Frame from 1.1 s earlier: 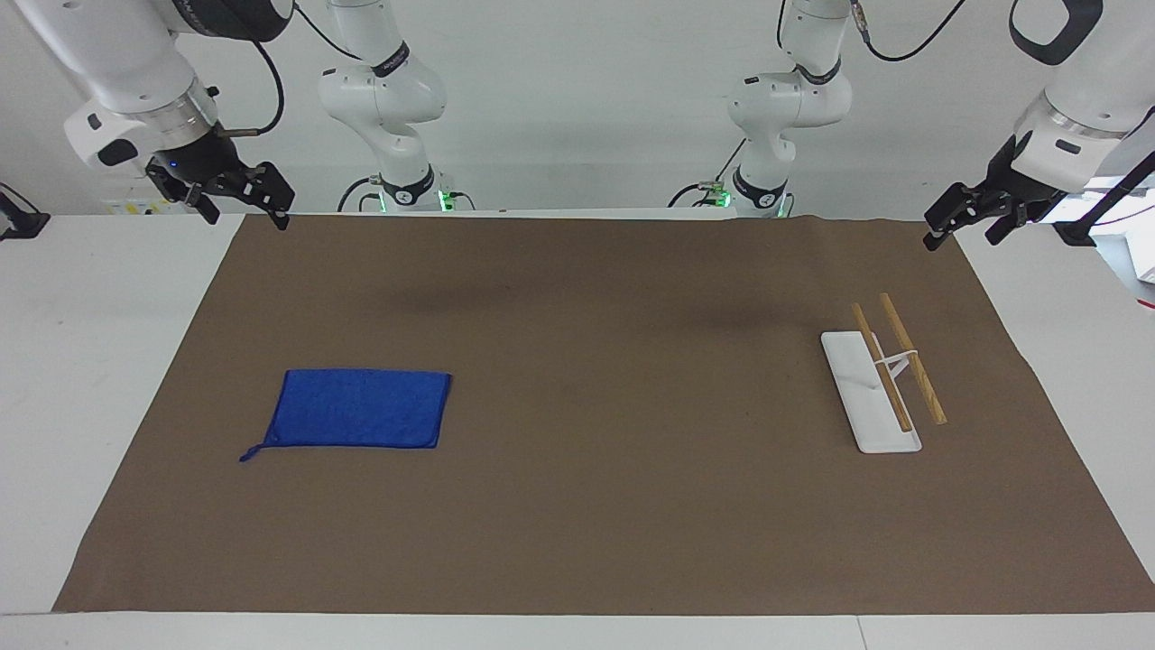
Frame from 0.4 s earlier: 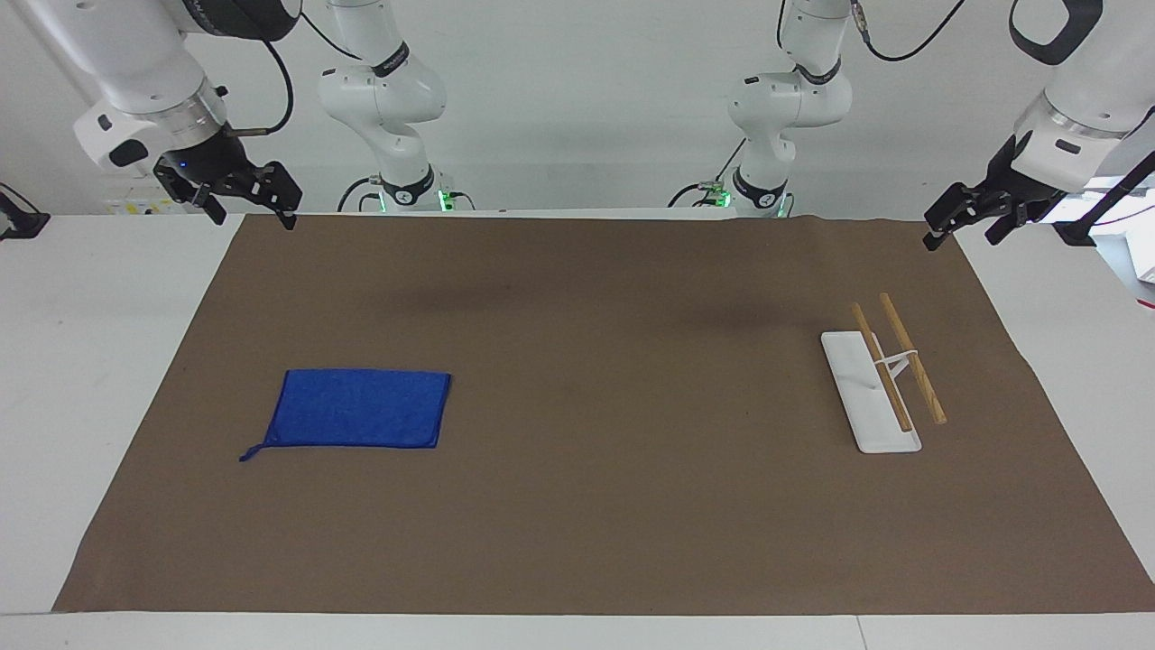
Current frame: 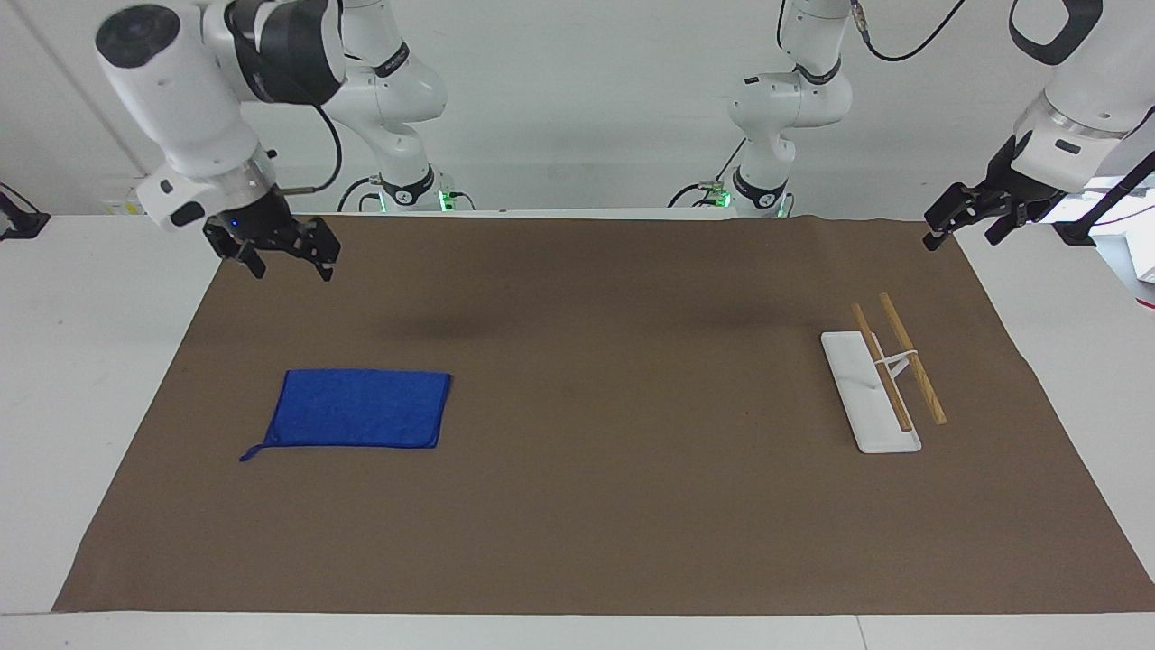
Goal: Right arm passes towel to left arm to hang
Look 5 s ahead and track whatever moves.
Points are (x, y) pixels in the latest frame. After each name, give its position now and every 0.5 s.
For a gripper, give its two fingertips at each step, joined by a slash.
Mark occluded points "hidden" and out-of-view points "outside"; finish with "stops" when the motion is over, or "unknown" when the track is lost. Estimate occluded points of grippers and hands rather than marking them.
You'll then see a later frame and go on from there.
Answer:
blue towel: (357, 408) (357, 408) (357, 408) (357, 408) (359, 407) (374, 398) (447, 359) (529, 315) (577, 291) (590, 292) (591, 292)
robot's left gripper: (934, 245)/(991, 239) (934, 245)/(991, 239) (934, 245)/(991, 239) (934, 245)/(991, 239) (924, 245)/(982, 240) (925, 246)/(982, 240) (861, 286)/(908, 269) (717, 320)/(735, 287) (631, 321)/(648, 286) (618, 308)/(632, 276) (637, 317)/(645, 295)
robot's right gripper: (267, 281)/(329, 283) (316, 370)/(368, 374) (334, 386)/(381, 387) (334, 391)/(373, 388) (346, 391)/(363, 389) (353, 376)/(356, 376) (414, 333)/(417, 333) (522, 288)/(525, 289) (566, 266)/(568, 268) (585, 269)/(587, 271) (584, 270)/(586, 271)

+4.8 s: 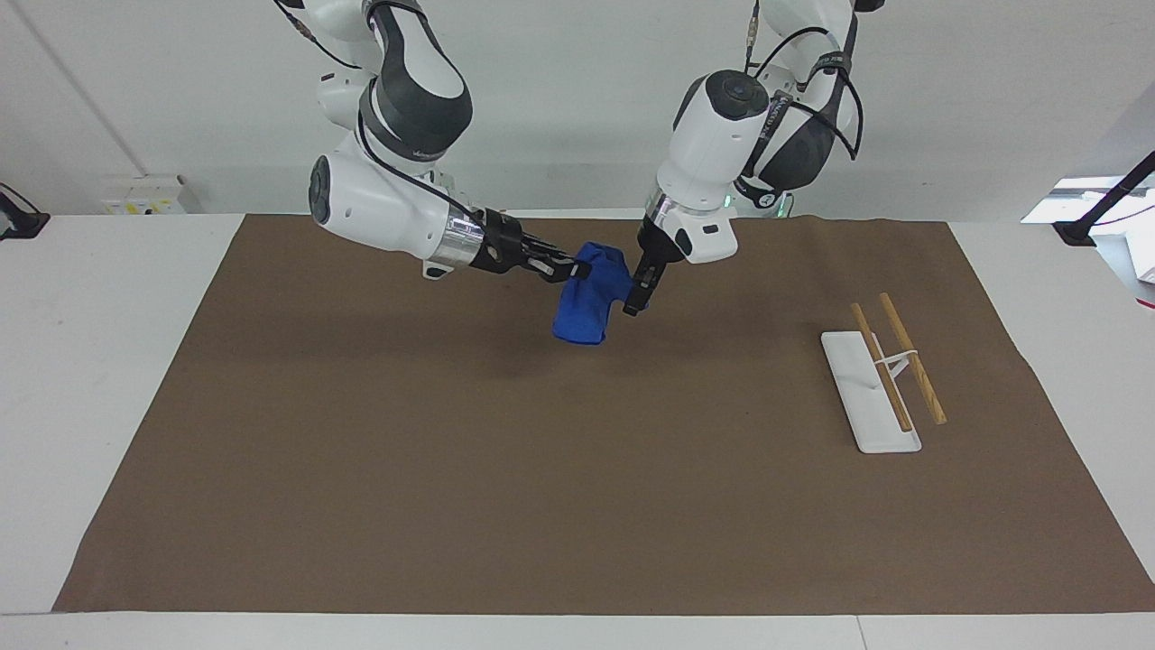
blue towel: (590, 292) (592, 293) (603, 296) (642, 318) (730, 350) (847, 376) (916, 386) (923, 385) (916, 383) (900, 394) (899, 395)
robot's left gripper: (631, 314)/(641, 289) (636, 313)/(641, 301) (657, 316)/(658, 315) (709, 323)/(710, 322) (800, 337)/(800, 336) (904, 345)/(905, 344) (1025, 346)/(1026, 345) (1017, 336)/(1017, 335) (1003, 327)/(1004, 326) (982, 341)/(991, 328) (947, 348)/(978, 318)
robot's right gripper: (584, 270)/(586, 271) (585, 270)/(587, 272) (590, 268)/(591, 270) (582, 272)/(589, 278) (423, 286)/(469, 297) (259, 233)/(326, 242) (221, 195)/(290, 201) stops

